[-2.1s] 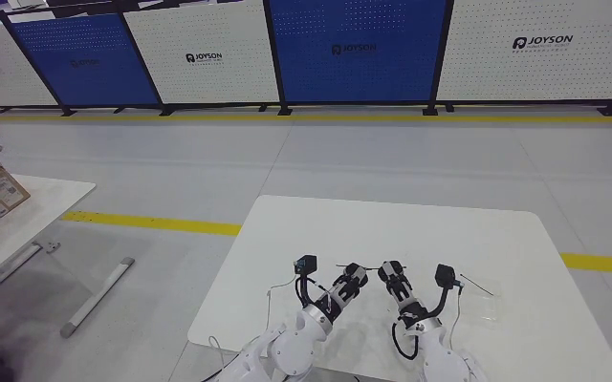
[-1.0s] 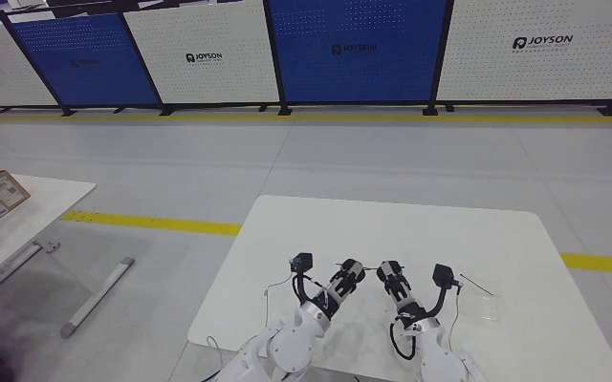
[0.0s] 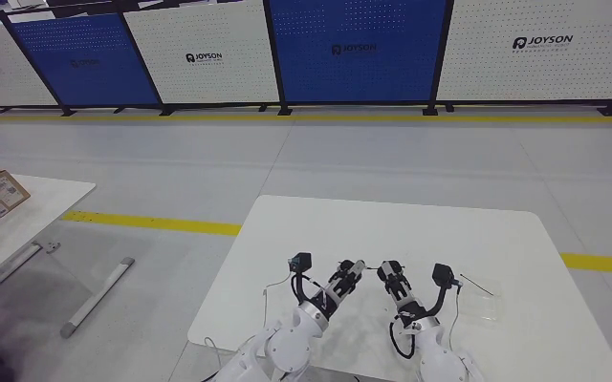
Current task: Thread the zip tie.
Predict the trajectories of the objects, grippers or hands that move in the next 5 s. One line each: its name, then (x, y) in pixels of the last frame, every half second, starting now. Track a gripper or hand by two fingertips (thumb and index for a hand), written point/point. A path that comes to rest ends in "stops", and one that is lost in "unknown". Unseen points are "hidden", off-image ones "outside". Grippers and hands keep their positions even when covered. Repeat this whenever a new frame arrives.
black zip tie: (355, 265) (357, 265) (350, 259) (345, 253) (345, 250) (345, 248) (349, 250) (353, 254) (356, 258) stops
black zip tie: (385, 267) (384, 267) (380, 258) (376, 250) (376, 246) (377, 242) (380, 244) (385, 249) (388, 254) (390, 257) (388, 260)
robot's left gripper: (354, 264)/(365, 259) (363, 262)/(363, 262) (355, 256)/(355, 256) (349, 250)/(349, 249) (341, 243)/(341, 242) (344, 239)/(344, 238) (351, 248)/(351, 247) (355, 251)/(355, 251) (359, 254)/(359, 254) (361, 257)/(361, 257) (362, 258)/(362, 258)
robot's right gripper: (382, 261)/(382, 261) (381, 260)/(381, 261) (378, 256)/(386, 264) (386, 259)/(401, 273) (372, 272)/(409, 271) (369, 274)/(402, 277) (369, 274)/(404, 276) (361, 277)/(401, 273) (360, 269)/(382, 266) (362, 266)/(376, 263) (364, 264)/(373, 262)

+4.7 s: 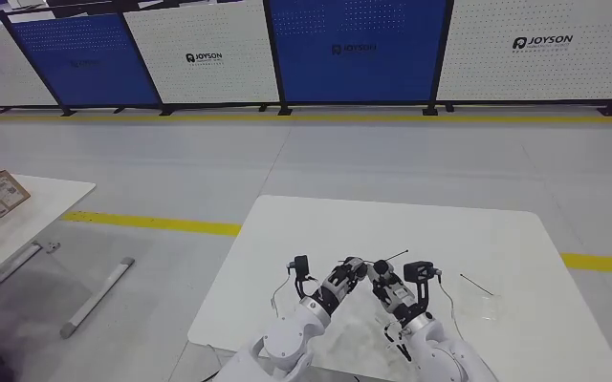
black zip tie: (390, 258) (386, 262) (385, 260) (383, 259) (381, 259) (380, 260) (378, 261) (377, 260) (373, 262) (367, 264) (364, 265)

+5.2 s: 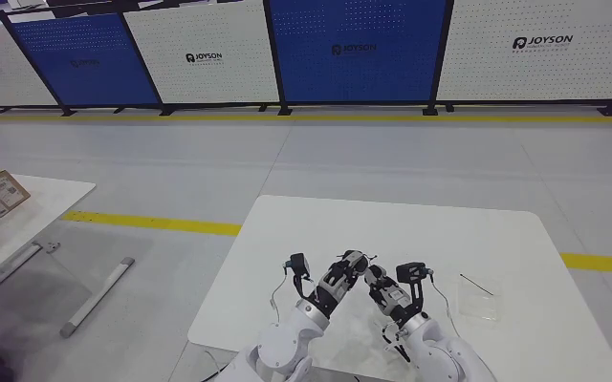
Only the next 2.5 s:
black zip tie: (355, 256) (356, 256) (354, 255) (345, 250) (330, 251) (329, 251)
black zip tie: (362, 265) (361, 267) (360, 266) (360, 261) (339, 261) (338, 261)
robot's left gripper: (361, 250)/(361, 250) (362, 250)/(362, 250) (362, 250)/(362, 250) (348, 246)/(348, 246) (332, 247)/(332, 247) (330, 247)/(330, 247)
robot's right gripper: (364, 269)/(365, 269) (364, 268)/(365, 268) (364, 268)/(364, 268) (398, 267)/(428, 264) (486, 273)/(506, 282) (488, 273)/(508, 284)

